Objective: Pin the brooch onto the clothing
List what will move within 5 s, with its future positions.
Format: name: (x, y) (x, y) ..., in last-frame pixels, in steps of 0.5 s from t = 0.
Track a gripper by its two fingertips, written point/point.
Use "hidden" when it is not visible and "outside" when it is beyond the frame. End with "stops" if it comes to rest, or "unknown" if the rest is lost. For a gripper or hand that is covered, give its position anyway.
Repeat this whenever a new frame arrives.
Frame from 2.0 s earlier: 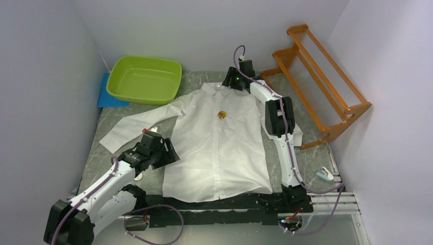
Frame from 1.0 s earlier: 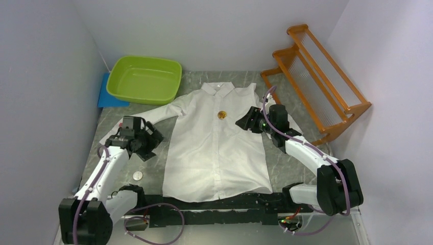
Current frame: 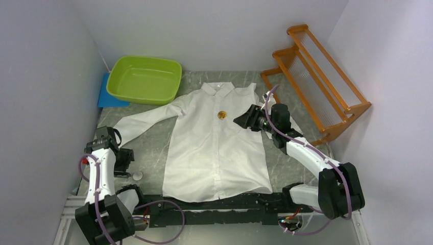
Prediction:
round brooch with silver back: (138, 176) (138, 175) (138, 175) hidden (139, 172) (139, 172) (140, 172) (148, 165) (153, 161) stops
robot's left gripper: (130, 175)/(132, 162) (138, 182)/(140, 171) (141, 178)/(143, 170) (150, 169)/(154, 161) (135, 161)/(139, 151) (134, 167)/(136, 162) (139, 170)/(140, 168) (148, 163)/(148, 163) (148, 154)/(151, 151) (151, 150)/(155, 147) (155, 153)/(161, 151)

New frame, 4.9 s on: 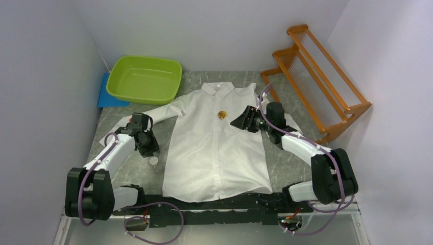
robot's left gripper: (154, 154)/(159, 152) (149, 155)/(158, 152) (148, 165)/(158, 156) (148, 167)/(158, 159) (147, 162)/(156, 154) (148, 161)/(157, 154) (146, 163)/(156, 157) (150, 162)/(159, 156) stops

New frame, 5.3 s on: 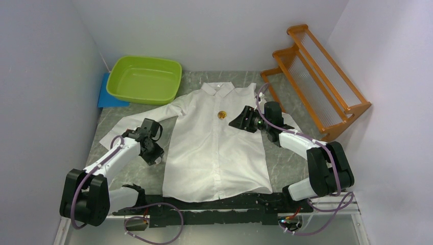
round brooch with silver back: (158, 159) (158, 158) (158, 158) (163, 157) (164, 156) (164, 156) (164, 156) (164, 156) (163, 154) (175, 150) (217, 158)
robot's left gripper: (155, 162)/(161, 157) (153, 161)/(157, 157) (154, 161)/(157, 157) (154, 158)/(154, 158) (156, 154)/(159, 152) (161, 153)/(166, 151) (161, 155)/(167, 154) (163, 155)/(165, 155) (161, 152)/(161, 152) (175, 148)/(175, 148) (217, 154)/(217, 154)
robot's right gripper: (229, 123)/(237, 126) (229, 123)/(237, 126) (229, 123)/(237, 126) (229, 123)/(237, 126) (229, 124)/(237, 126) (229, 124)/(237, 127) (229, 124)/(237, 127) (229, 124)/(237, 127) (226, 122)/(235, 125) (225, 124)/(234, 125) (222, 149)/(227, 148)

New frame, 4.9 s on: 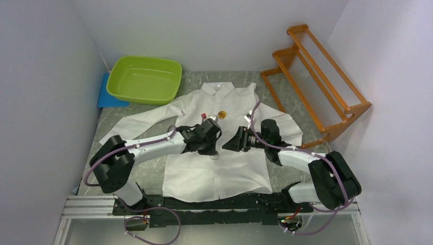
round brooch with silver back: (214, 156) (219, 157) (221, 157) (222, 155) (221, 154) (222, 154) (223, 154) (224, 154) (221, 153) stops
robot's left gripper: (214, 153)/(214, 153) (222, 154)/(222, 154) (222, 154)/(223, 154) (208, 149)/(220, 148) (213, 150)/(215, 150) (218, 153)/(219, 154) (224, 159)/(224, 159) (222, 156)/(222, 156) (219, 155)/(219, 155) stops
robot's right gripper: (223, 146)/(227, 146) (223, 155)/(227, 155) (224, 157)/(224, 157) (224, 155)/(225, 155) (224, 155)/(224, 155) (224, 156)/(225, 155) (224, 156)/(226, 149) (225, 153)/(225, 149) (221, 157)/(220, 153) (220, 152)/(220, 149) (217, 154)/(217, 151)

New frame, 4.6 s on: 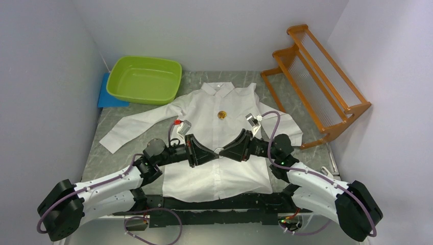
robot's left gripper: (219, 156)/(219, 156) (217, 157)/(217, 157) (216, 158)/(216, 158) (215, 158)/(215, 158) (215, 159)/(215, 159) (214, 161)/(214, 161) (214, 160)/(214, 160) (215, 160)/(215, 160) (214, 160)/(214, 160) (214, 159)/(214, 159) (211, 160)/(211, 160)
robot's right gripper: (219, 152)/(219, 150) (217, 158)/(219, 151) (222, 158)/(226, 145) (218, 154)/(219, 151) (217, 154)/(218, 152) (215, 159)/(220, 152) (220, 157)/(225, 150) (214, 159)/(215, 156) (216, 163)/(217, 157) (215, 159)/(215, 158) (212, 159)/(212, 159)

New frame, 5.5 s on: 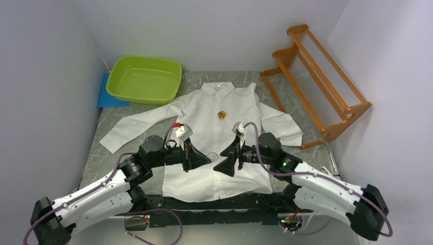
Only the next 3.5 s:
round brooch with silver back: (212, 158) (208, 136) (201, 135) (199, 136) (197, 136) (196, 137) (204, 135) (223, 128)
robot's left gripper: (211, 160)/(211, 160) (206, 136)/(206, 136) (200, 134)/(200, 134) (194, 135)/(194, 135) (194, 136)/(194, 136) (194, 137)/(194, 137) (193, 134)/(194, 139) (192, 123)/(198, 141)
robot's right gripper: (214, 167)/(220, 154) (221, 150)/(230, 138) (213, 140)/(222, 136) (199, 138)/(203, 138) (197, 137)/(198, 137) (197, 135)/(199, 136) (198, 135)/(198, 135) (218, 128)/(219, 128)

